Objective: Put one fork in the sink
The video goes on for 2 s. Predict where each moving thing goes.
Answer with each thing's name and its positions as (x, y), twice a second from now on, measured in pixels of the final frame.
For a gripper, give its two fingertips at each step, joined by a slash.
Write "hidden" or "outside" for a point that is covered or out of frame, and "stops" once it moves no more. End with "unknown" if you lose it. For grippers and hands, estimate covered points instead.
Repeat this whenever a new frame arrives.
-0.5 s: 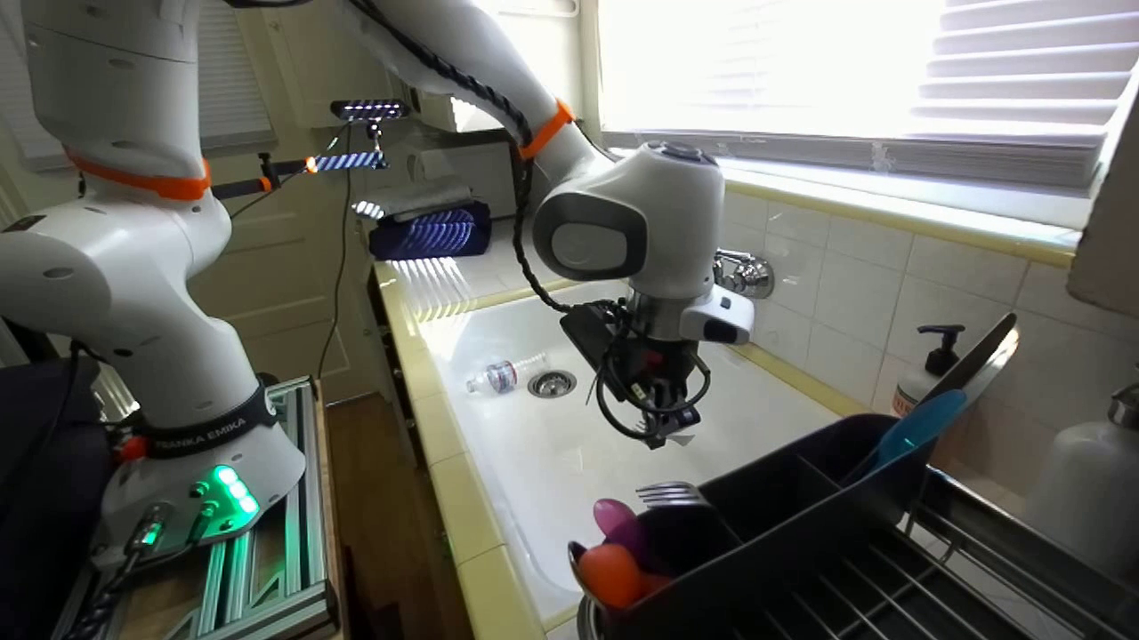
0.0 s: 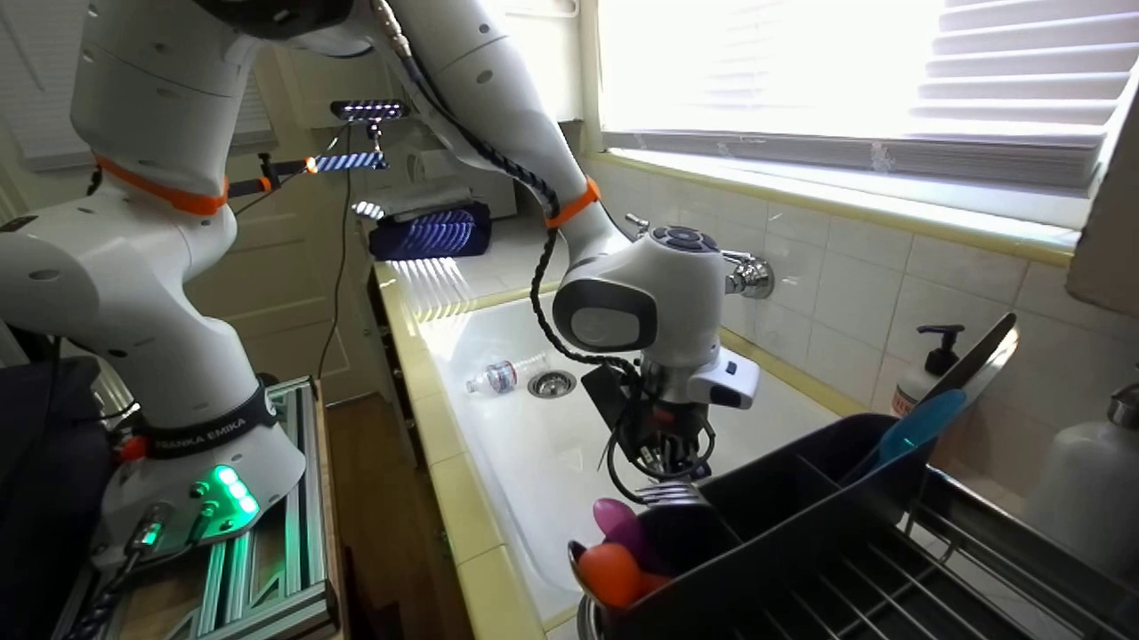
gripper: (672, 490)/(670, 487) (699, 507)/(697, 505) (710, 514)/(704, 506) (731, 515)/(704, 482) (709, 479)/(680, 438)

